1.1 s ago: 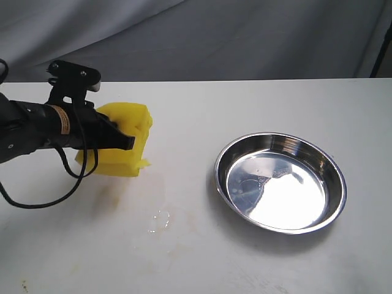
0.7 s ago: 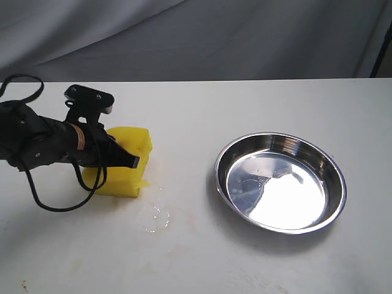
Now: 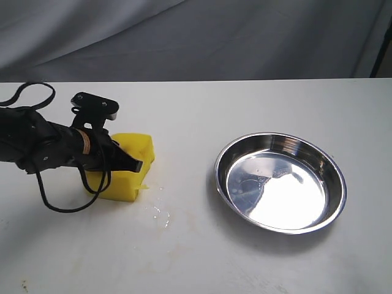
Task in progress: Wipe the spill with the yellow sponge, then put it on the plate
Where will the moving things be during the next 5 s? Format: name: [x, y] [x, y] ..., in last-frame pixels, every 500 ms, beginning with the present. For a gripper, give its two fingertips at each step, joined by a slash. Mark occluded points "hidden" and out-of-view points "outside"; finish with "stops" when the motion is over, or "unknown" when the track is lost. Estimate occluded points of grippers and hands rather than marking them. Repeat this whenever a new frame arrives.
yellow sponge: [122, 167] [108, 126] [149, 116] [207, 140] [265, 164] [265, 173] stops
robot's left gripper: [122, 156]/[123, 157] [106, 114]/[107, 115] [146, 105]/[147, 105] [237, 106]/[239, 107] [261, 152]/[262, 152] [265, 157]/[267, 158] [259, 149]/[289, 163] [214, 65]/[247, 76] [99, 33]/[109, 35] [2, 58]/[2, 58] outside

